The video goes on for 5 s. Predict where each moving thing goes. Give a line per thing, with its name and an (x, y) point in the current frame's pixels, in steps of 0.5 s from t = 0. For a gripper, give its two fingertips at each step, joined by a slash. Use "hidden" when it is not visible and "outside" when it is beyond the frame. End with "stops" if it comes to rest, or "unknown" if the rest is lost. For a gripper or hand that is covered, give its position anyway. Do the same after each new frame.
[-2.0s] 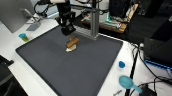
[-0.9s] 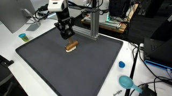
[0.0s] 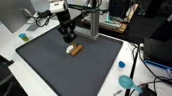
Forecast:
wooden roller with black grip block: (73, 45) (75, 45) (73, 42) (72, 41) (72, 42) (70, 41) (68, 40) (68, 40) (71, 40) (73, 40) (71, 41)
gripper: (69, 39)/(73, 36) (70, 39)/(74, 36) (69, 34)/(73, 32) (68, 36)/(72, 33) (69, 37)/(73, 34) (68, 38)/(73, 35) (66, 38)/(71, 35) (63, 36)/(67, 34) (64, 34)/(69, 32) (67, 34)/(73, 33) (65, 32)/(72, 32)

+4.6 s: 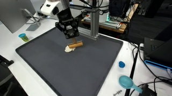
wooden roller with black grip block: (74, 40) (70, 41) (67, 42) (65, 42) (65, 42) (67, 41) (69, 39) (70, 37) (72, 29) (74, 22) (75, 16)
gripper: (68, 34)/(74, 33) (63, 32)/(70, 32) (61, 34)/(68, 35) (60, 36)/(66, 37) (59, 36)/(64, 37) (59, 36)/(65, 36) (64, 34)/(69, 34) (64, 30)/(69, 30) (60, 12)/(66, 13) (69, 10)/(73, 10) (69, 9)/(74, 9)

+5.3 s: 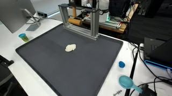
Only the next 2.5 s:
wooden roller with black grip block: (74, 12) (77, 12) (80, 12) (82, 13) (84, 13) (85, 14)
gripper: (71, 2)/(76, 2) (74, 2)/(79, 3) (76, 2)/(81, 3) (80, 2)/(84, 3) (81, 2)/(87, 3) outside

